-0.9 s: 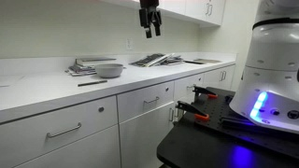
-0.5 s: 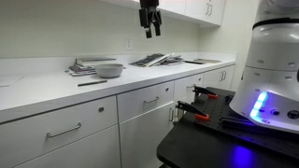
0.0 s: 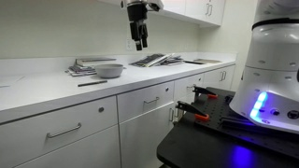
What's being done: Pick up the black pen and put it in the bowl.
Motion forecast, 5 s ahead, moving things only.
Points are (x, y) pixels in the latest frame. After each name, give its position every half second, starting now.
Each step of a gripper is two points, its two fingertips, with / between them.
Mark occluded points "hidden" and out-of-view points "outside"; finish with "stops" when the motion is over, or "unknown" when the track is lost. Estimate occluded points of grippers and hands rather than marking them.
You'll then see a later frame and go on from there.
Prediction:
gripper: (144, 48)/(139, 50) (114, 68)/(113, 72) (100, 75)/(99, 78) (89, 79)/(89, 83) (87, 83)/(87, 86) (87, 83)/(87, 83) (89, 82)/(89, 82) (89, 82)/(90, 84) (88, 81)/(90, 83) (91, 84)/(93, 85) (92, 86)/(93, 86)

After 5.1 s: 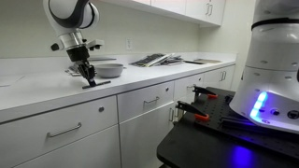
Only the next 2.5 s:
black pen: (97, 85) (96, 78) (94, 63) (97, 59) (104, 58) (105, 60)
gripper: (93, 86)/(93, 86) (93, 80)/(94, 80) (89, 62)/(89, 62) (93, 59)/(94, 59) (101, 57)/(101, 58) (102, 56)/(103, 60)

